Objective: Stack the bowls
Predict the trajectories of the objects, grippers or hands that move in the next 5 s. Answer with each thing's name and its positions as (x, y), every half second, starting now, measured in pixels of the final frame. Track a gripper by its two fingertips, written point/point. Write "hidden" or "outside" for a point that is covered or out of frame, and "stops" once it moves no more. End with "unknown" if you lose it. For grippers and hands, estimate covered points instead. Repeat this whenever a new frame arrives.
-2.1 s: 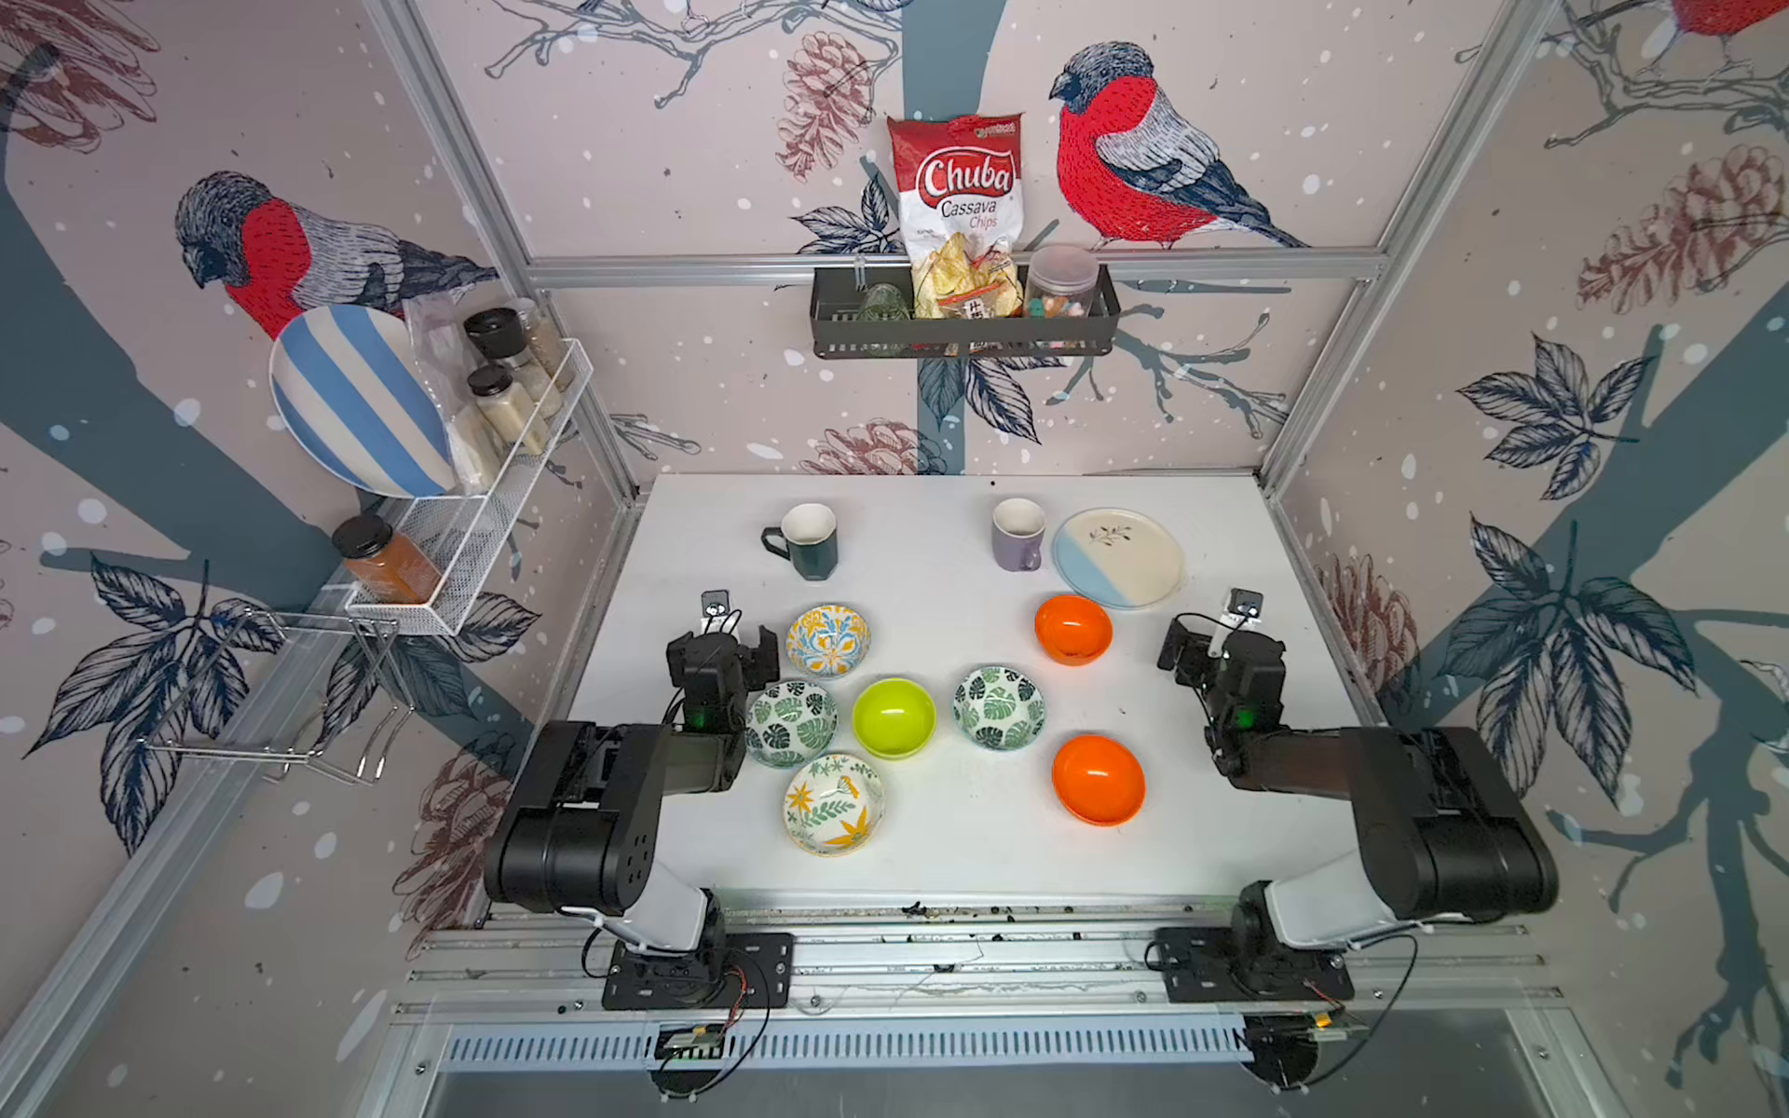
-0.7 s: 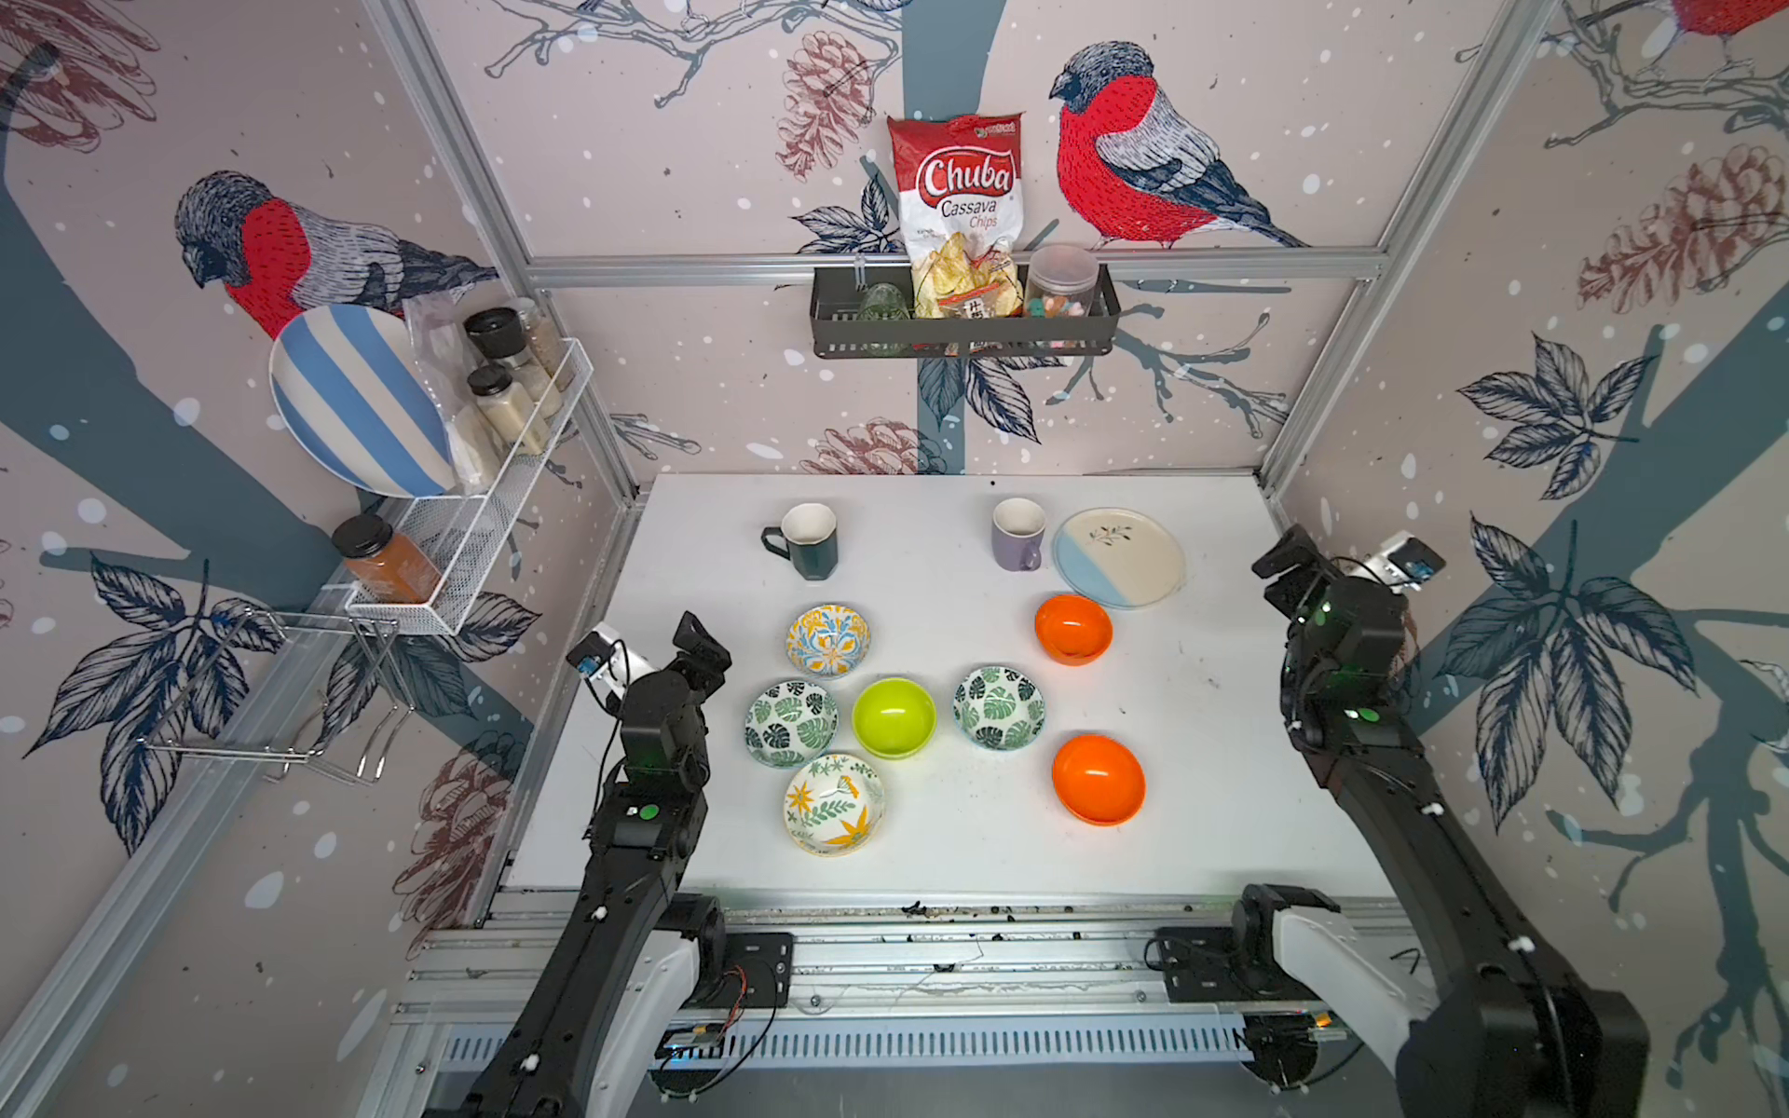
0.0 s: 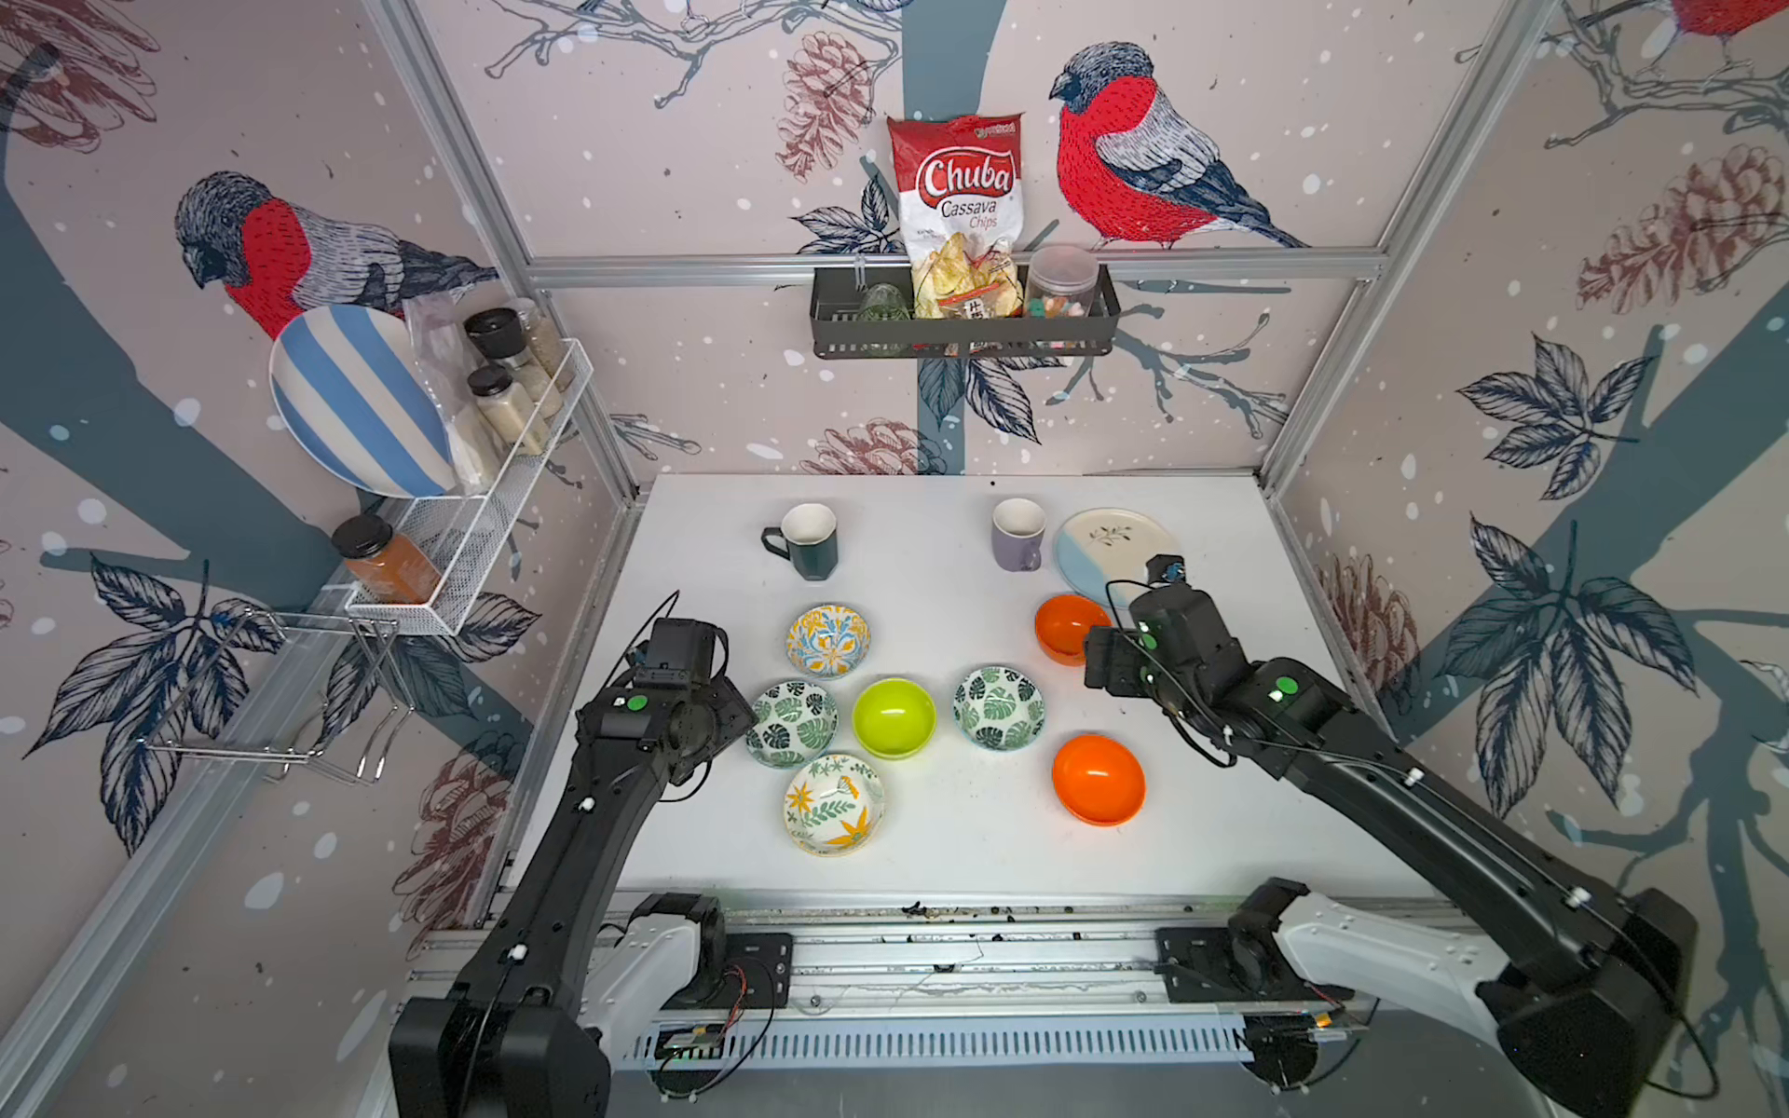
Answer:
green leaf-patterned bowl: (788, 721) (788, 721) (784, 713) (855, 709) (919, 722) (929, 722) (973, 694) (1001, 688) (997, 701) stops
robot's left gripper: (695, 749)/(737, 715) (725, 767)/(756, 745) (753, 737)/(754, 736) (804, 700)/(806, 699) (876, 717)/(878, 717) (881, 718)/(884, 718) (846, 707)/(905, 700) (749, 758)/(818, 737) stops
robot's right gripper: (1088, 641)/(1156, 646) (1090, 655)/(1159, 656) (1088, 658)/(1157, 659) (1026, 639)/(1084, 635) (968, 690)/(1005, 685) (964, 716)/(986, 713) (998, 691)/(1000, 692) (1040, 696)/(1042, 696) (1034, 710)/(1035, 710) (1026, 709)/(1038, 711) (1022, 699)/(1045, 703)

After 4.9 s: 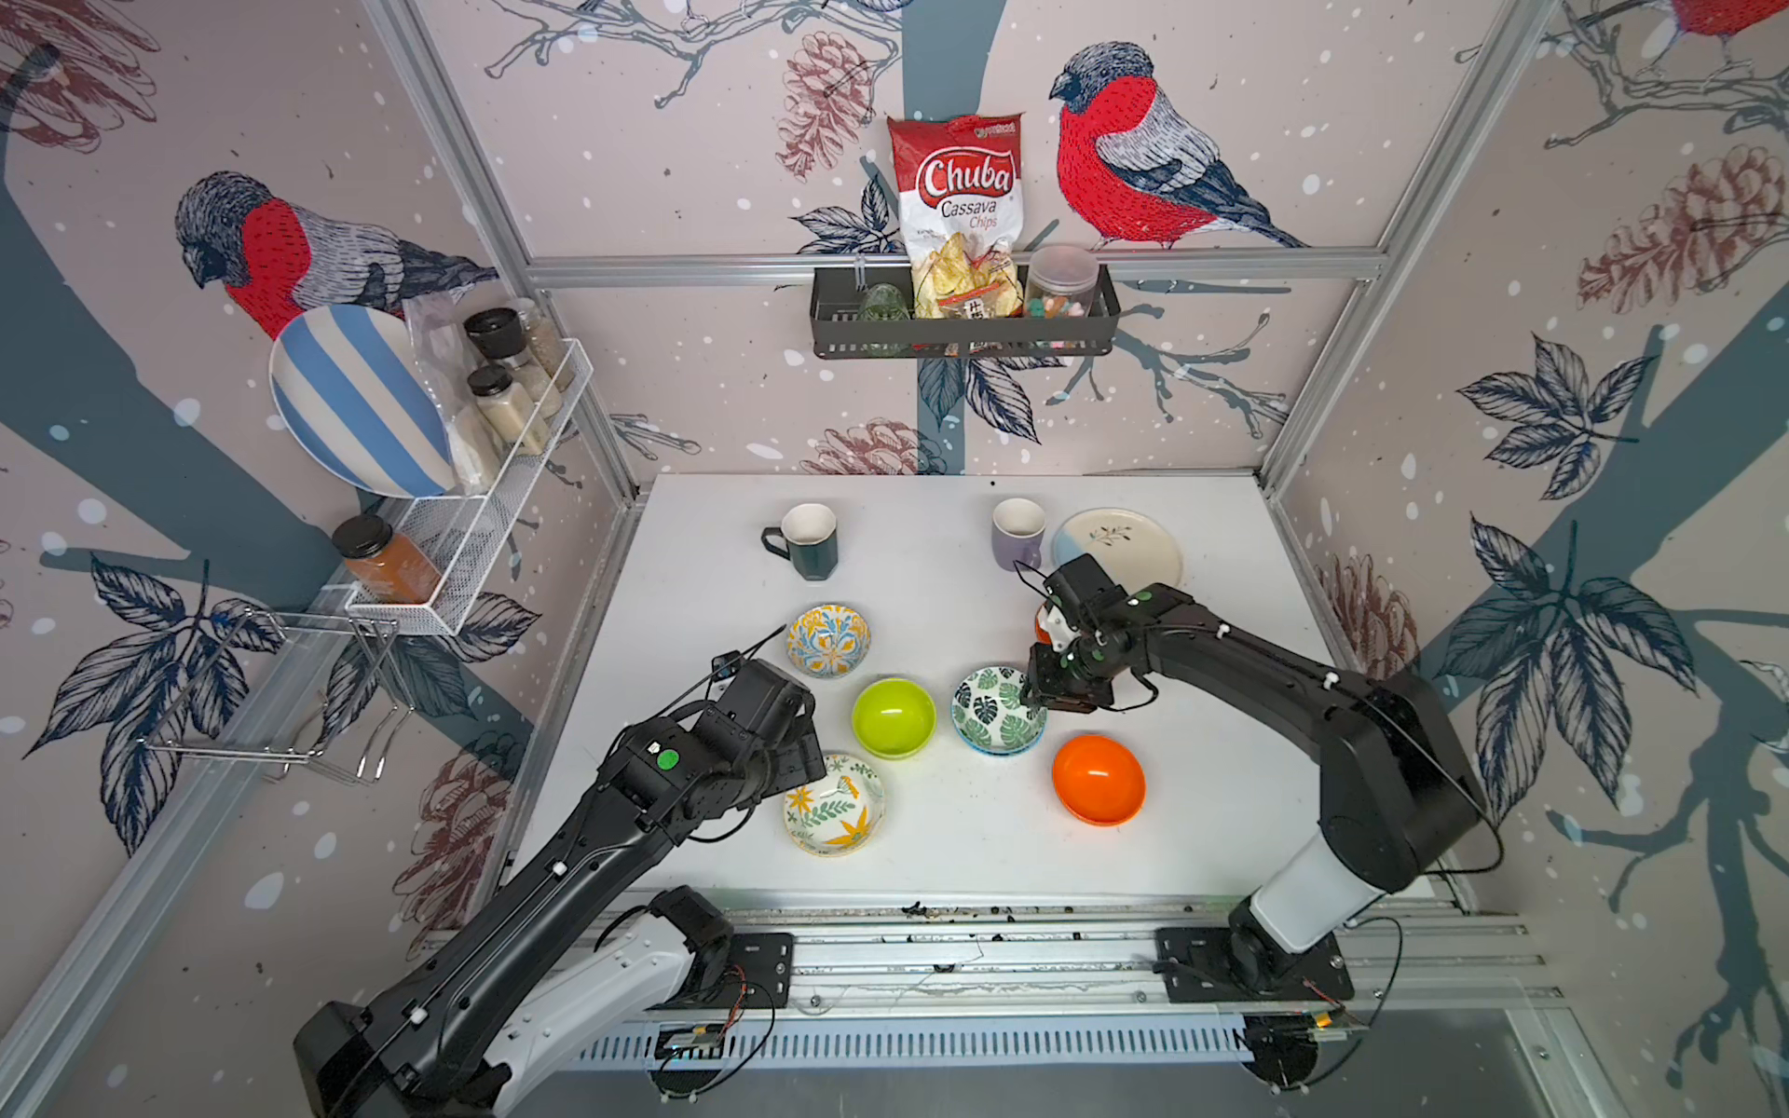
blue and yellow patterned bowl: (827, 637) (827, 637) (827, 637) (827, 637) (827, 637) (827, 637) (827, 637) (832, 642) (839, 630) (872, 651) (926, 706)
robot's left gripper: (745, 769)/(811, 747) (745, 770)/(811, 748) (746, 770)/(813, 749) (750, 770)/(815, 750) (749, 770)/(814, 749) (748, 702)/(798, 679) (789, 668)/(807, 659) (793, 669)/(801, 665) (786, 642)/(788, 641) (842, 663)/(844, 663) (890, 709)/(892, 709)
robot's right gripper: (1022, 701)/(1043, 705) (1036, 698)/(1051, 700) (1038, 703)/(1047, 704) (1039, 706)/(1046, 707) (1037, 708)/(1046, 709) (1034, 658)/(1076, 664) (1042, 668)/(1084, 674) (1039, 672)/(1080, 678) (1037, 673)/(1077, 678) (1020, 646)/(1058, 649) (985, 672)/(1016, 670)

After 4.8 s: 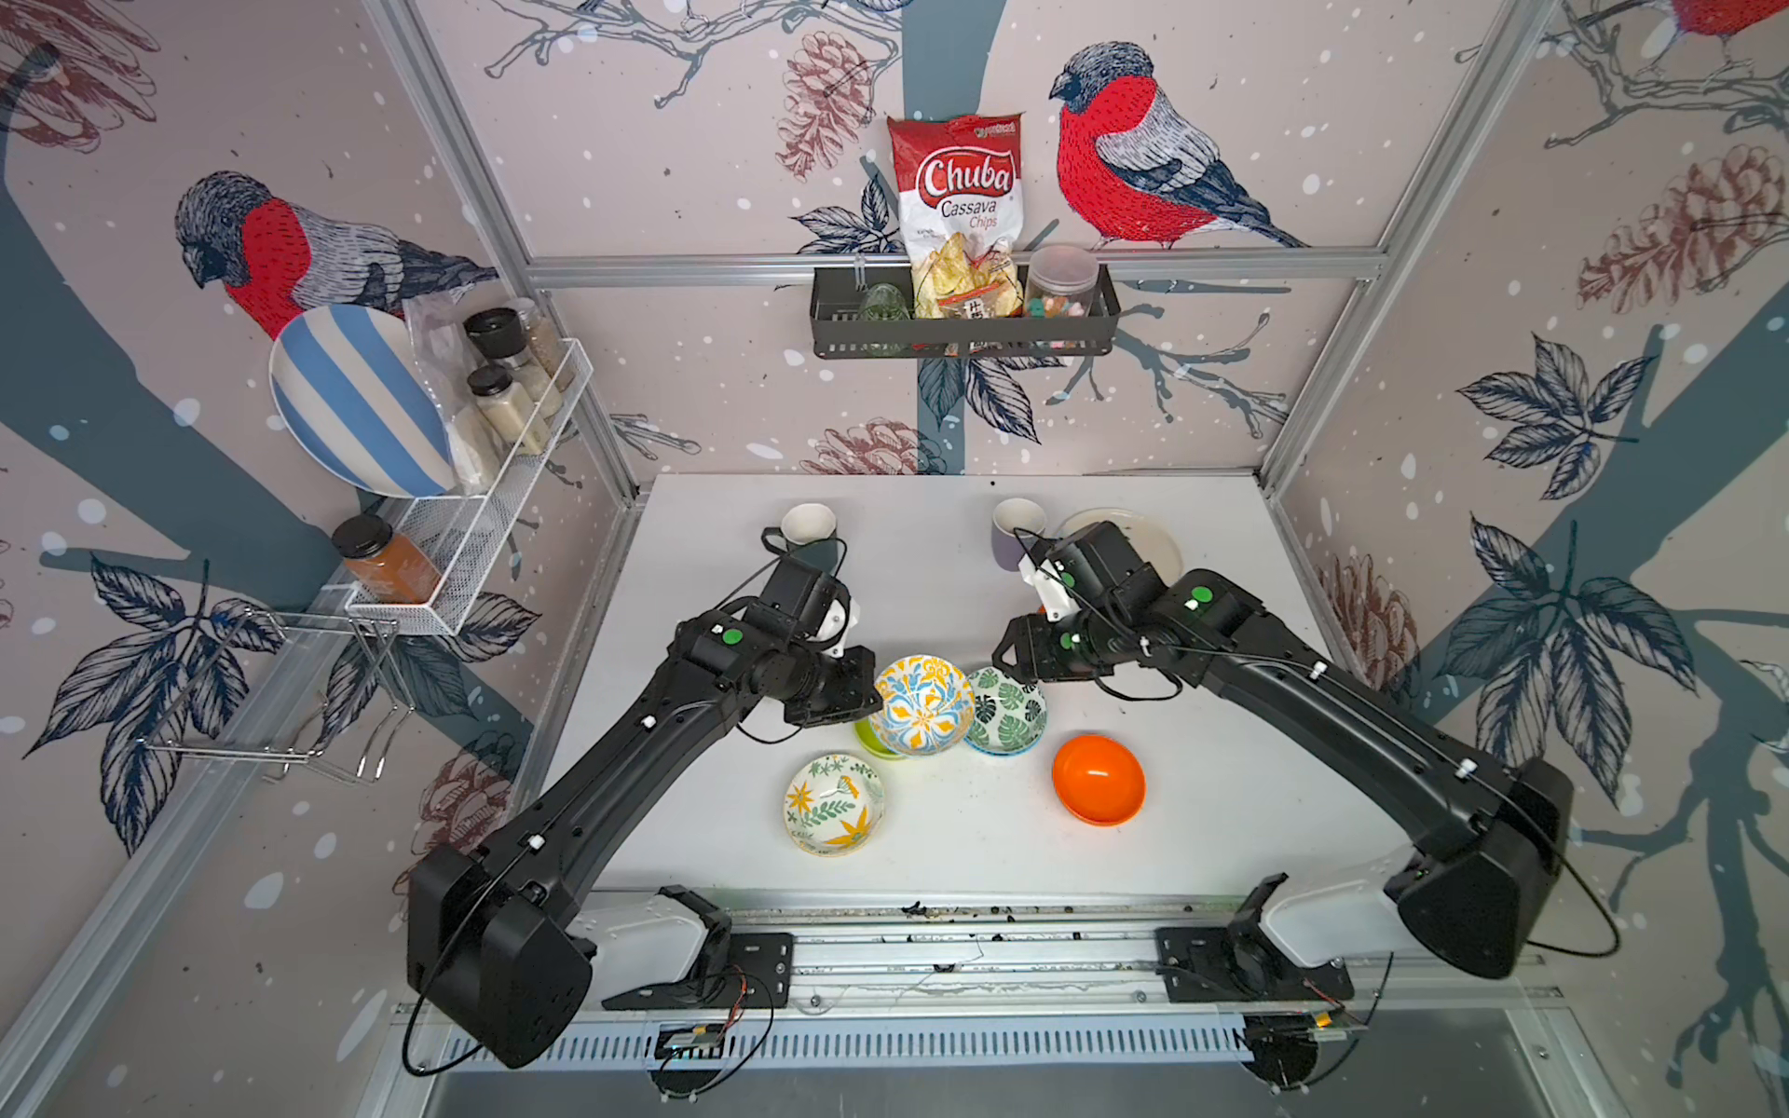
blue and yellow patterned bowl: (922, 704) (930, 709) (936, 713) (943, 708) (976, 683) (999, 680) (999, 693) stops
robot's left gripper: (878, 704)/(880, 703) (892, 710)/(894, 709) (892, 709)/(894, 709) (889, 712)/(894, 711) (826, 702)/(874, 689) (810, 730)/(852, 716) (819, 734)/(850, 723) (819, 741)/(849, 731) stops
robot's right gripper: (995, 661)/(1029, 660) (979, 687)/(1000, 685) (975, 701)/(982, 700) (977, 705)/(979, 705) (1025, 670)/(1026, 670) (1042, 682)/(1043, 682) (1041, 696)/(1042, 696) stops

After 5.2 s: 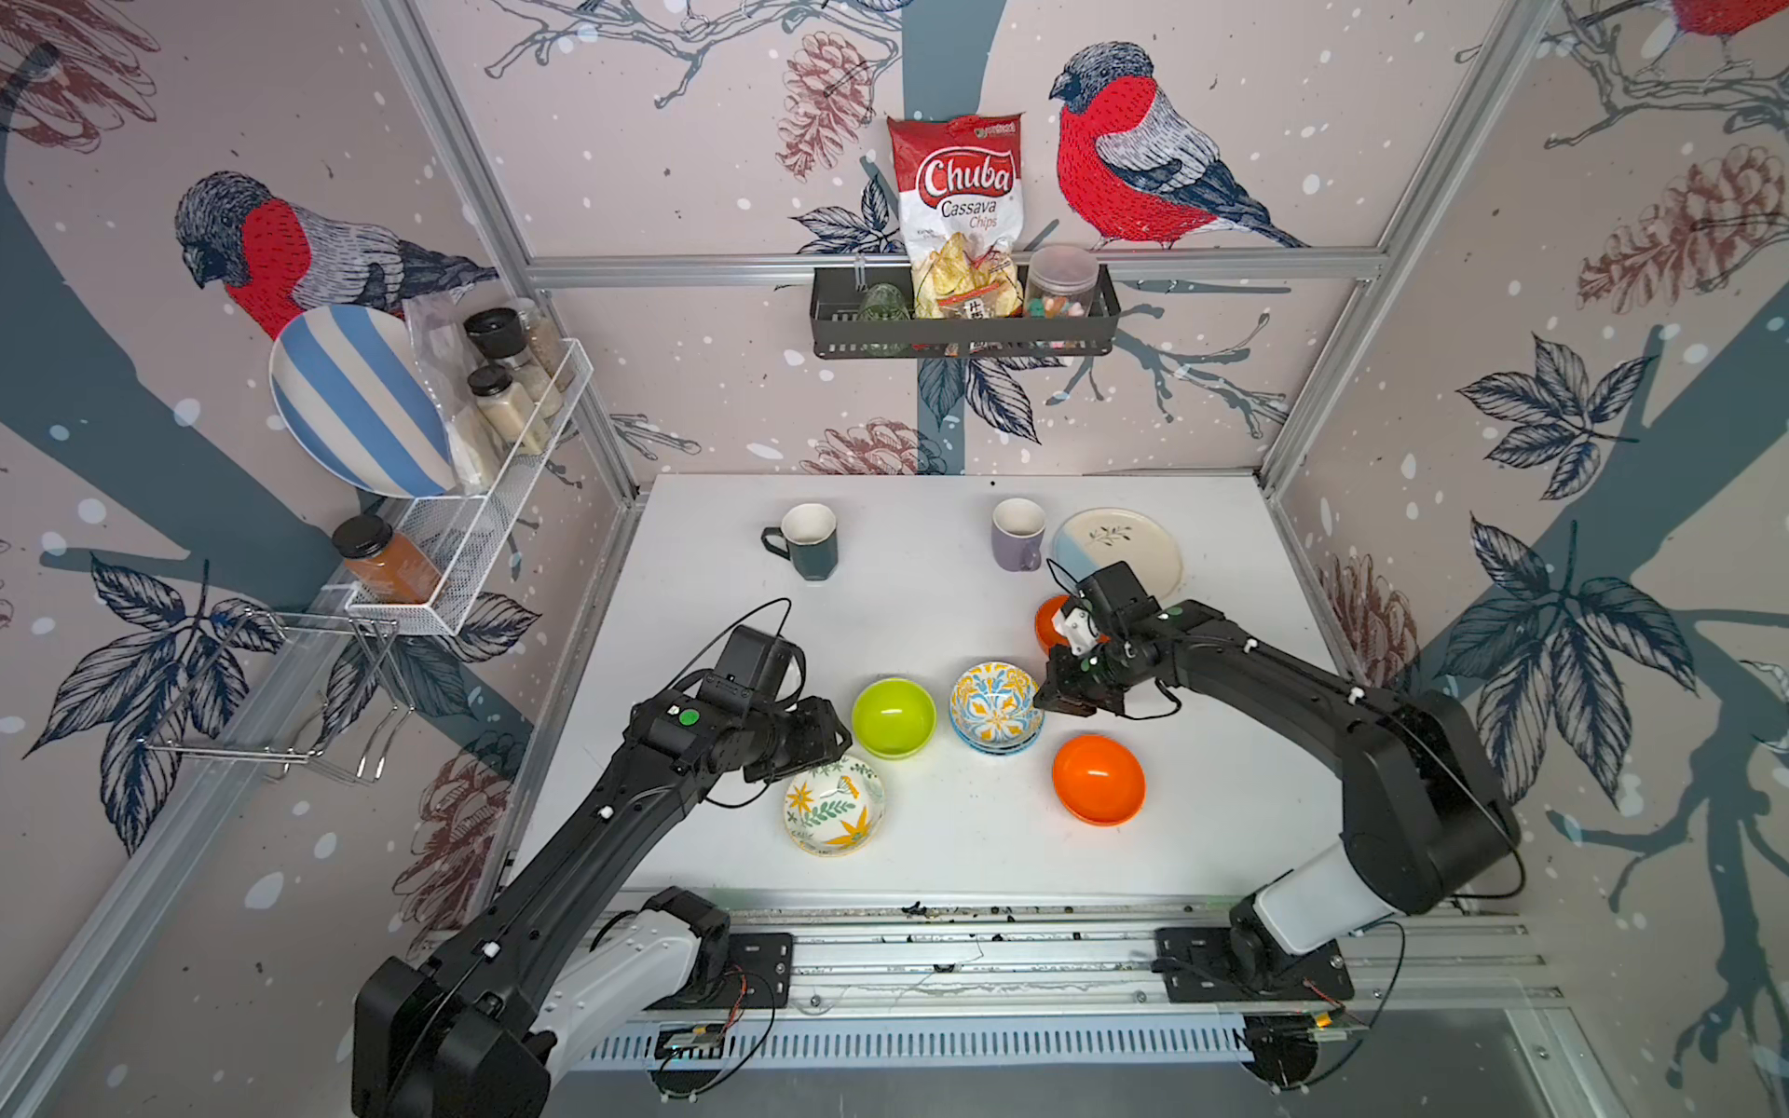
white bowl with orange flowers: (833, 802) (833, 802) (833, 802) (833, 802) (833, 802) (833, 802) (833, 802) (833, 802) (839, 799) (836, 757) (870, 737)
robot's left gripper: (814, 751)/(849, 740) (815, 749)/(850, 737) (814, 750)/(849, 738) (814, 750)/(849, 738) (792, 757)/(828, 744) (754, 827)/(787, 807) (774, 836)/(796, 823) (787, 829)/(800, 822) (797, 822)/(799, 821) (790, 768)/(791, 767) (860, 710)/(862, 710)
robot's right gripper: (1036, 704)/(1037, 705) (1033, 703)/(1039, 705) (1039, 699)/(1047, 701) (1041, 700)/(1049, 702) (1040, 691)/(1052, 694) (1034, 684)/(1058, 689) (1030, 682)/(1054, 687) (1029, 683)/(1053, 688) (1030, 680)/(1055, 685) (1009, 664)/(1036, 666) (975, 652)/(1006, 653)

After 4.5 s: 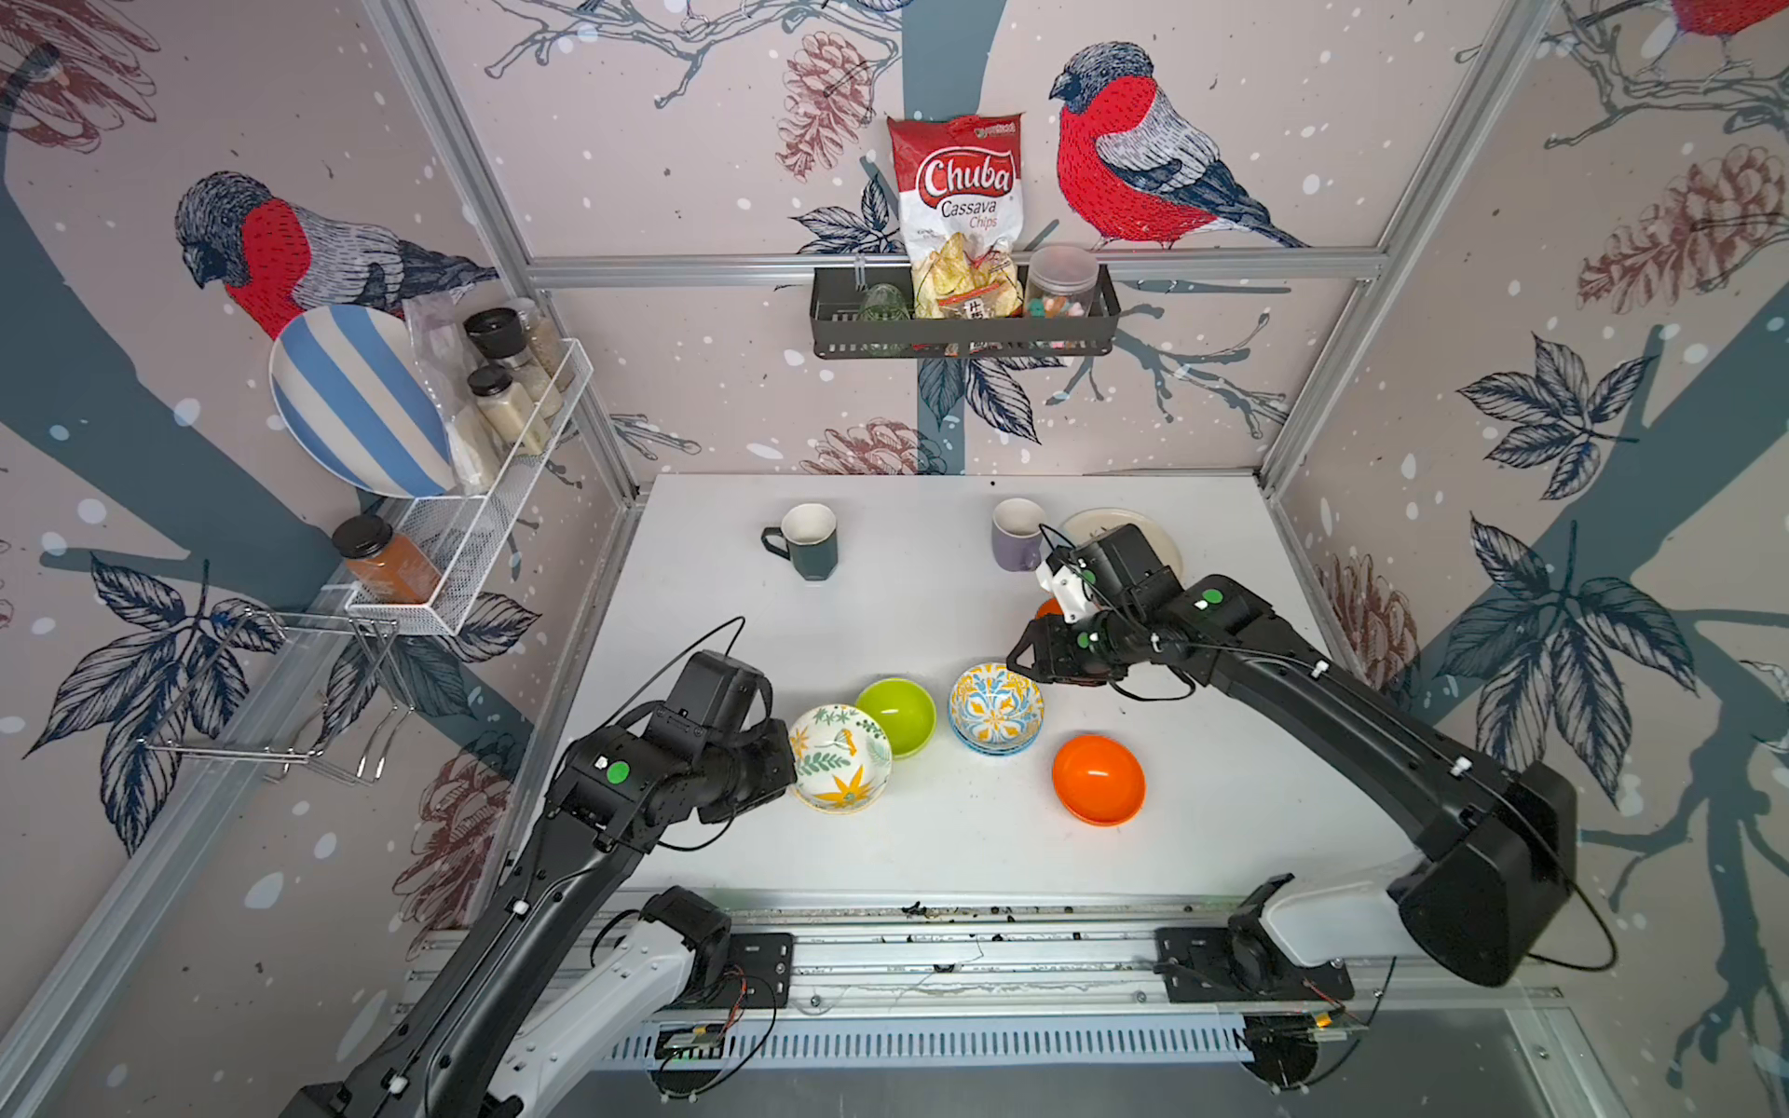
white bowl with orange flowers: (836, 757) (870, 737) (905, 716) (939, 696) (963, 673) (987, 651) (1003, 646) (996, 666) (992, 676) (992, 688) (992, 690)
robot's left gripper: (790, 768)/(791, 768) (860, 710)/(862, 710) (885, 698)/(886, 697) (888, 698)/(889, 698) (848, 698)/(904, 681) (784, 725)/(843, 706) (772, 744)/(832, 731) stops
robot's right gripper: (1009, 664)/(1036, 666) (975, 652)/(1006, 653) (969, 677)/(991, 676) (974, 682)/(981, 682) (994, 664)/(996, 664) (1034, 636)/(1036, 637) (1043, 649)/(1045, 649) (1034, 666)/(1035, 666) (1031, 679)/(1033, 680) stops

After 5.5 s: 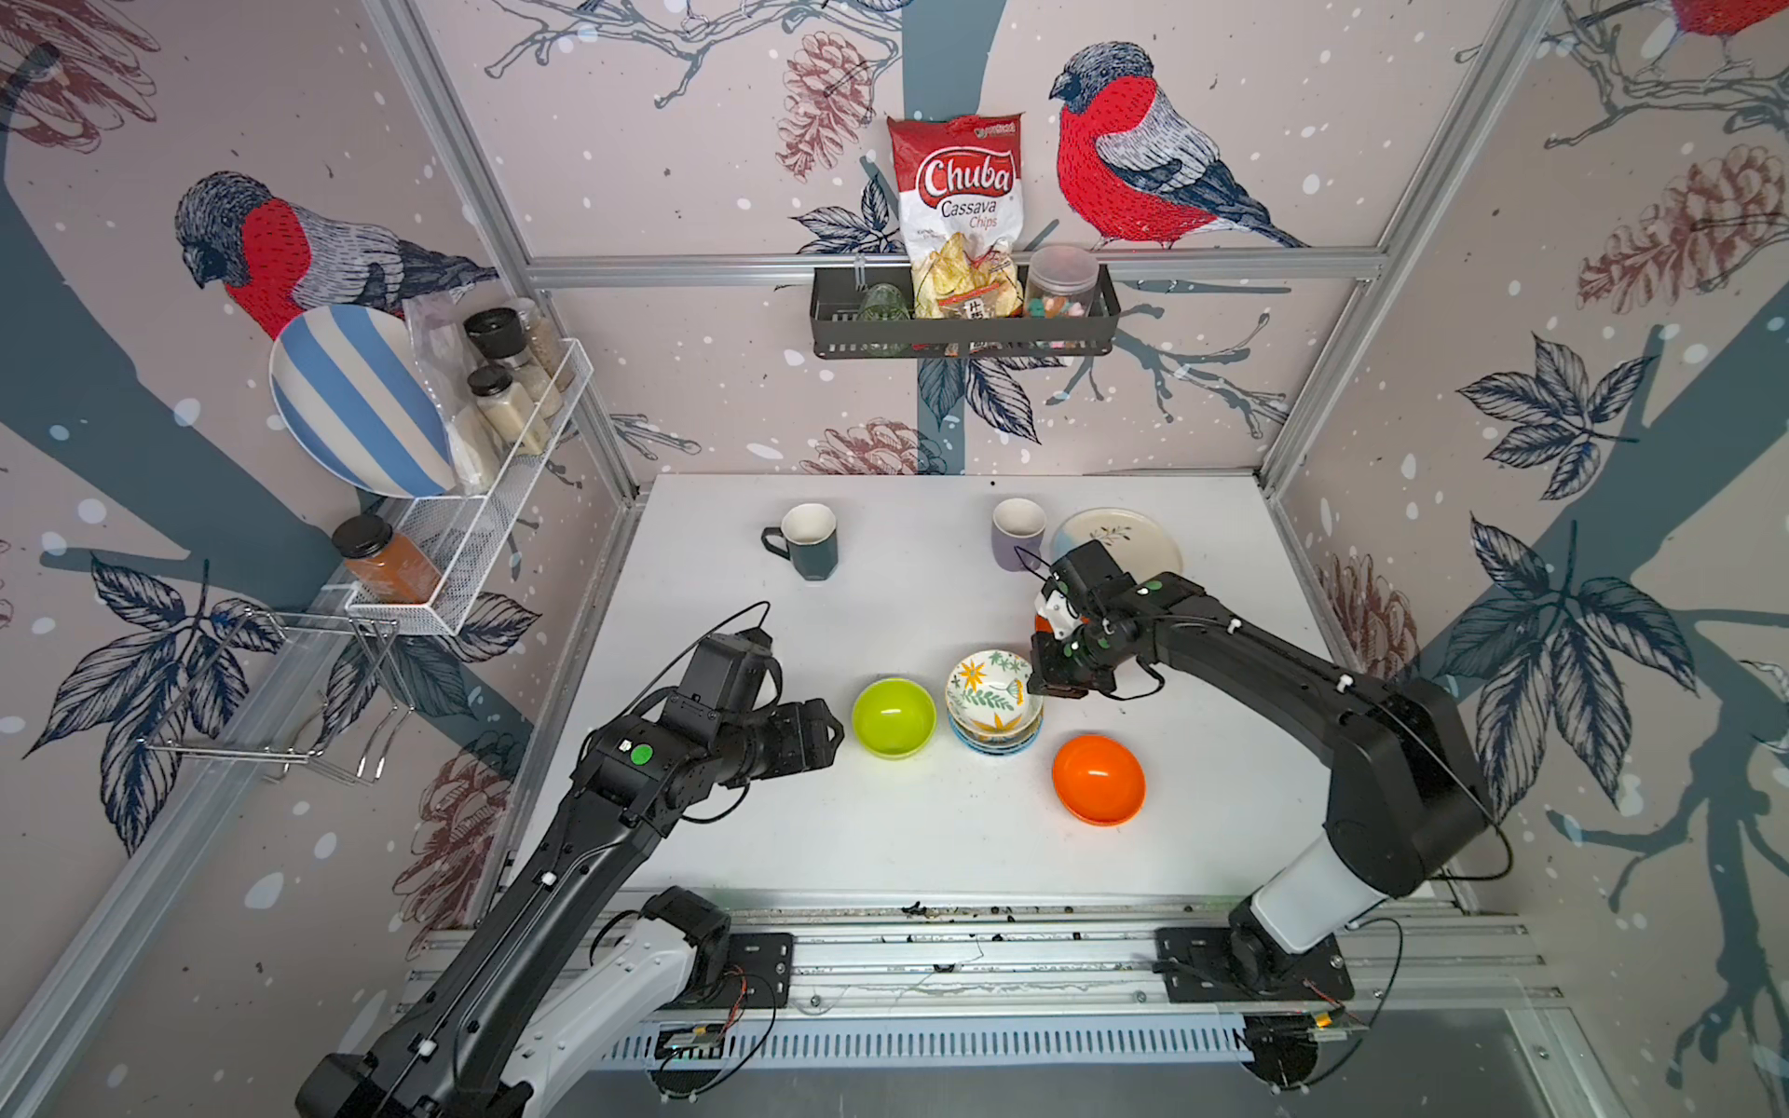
robot's right gripper: (1030, 690)/(1032, 690) (1031, 691)/(1033, 691) (1031, 693)/(1034, 693) (1025, 691)/(1041, 693) (1037, 688)/(1046, 689) (1039, 692)/(1044, 693) (1038, 691)/(1043, 692) (1039, 693)/(1044, 694) (1039, 696)/(1043, 696) (1038, 694)/(1043, 695) (1059, 650)/(1076, 655)

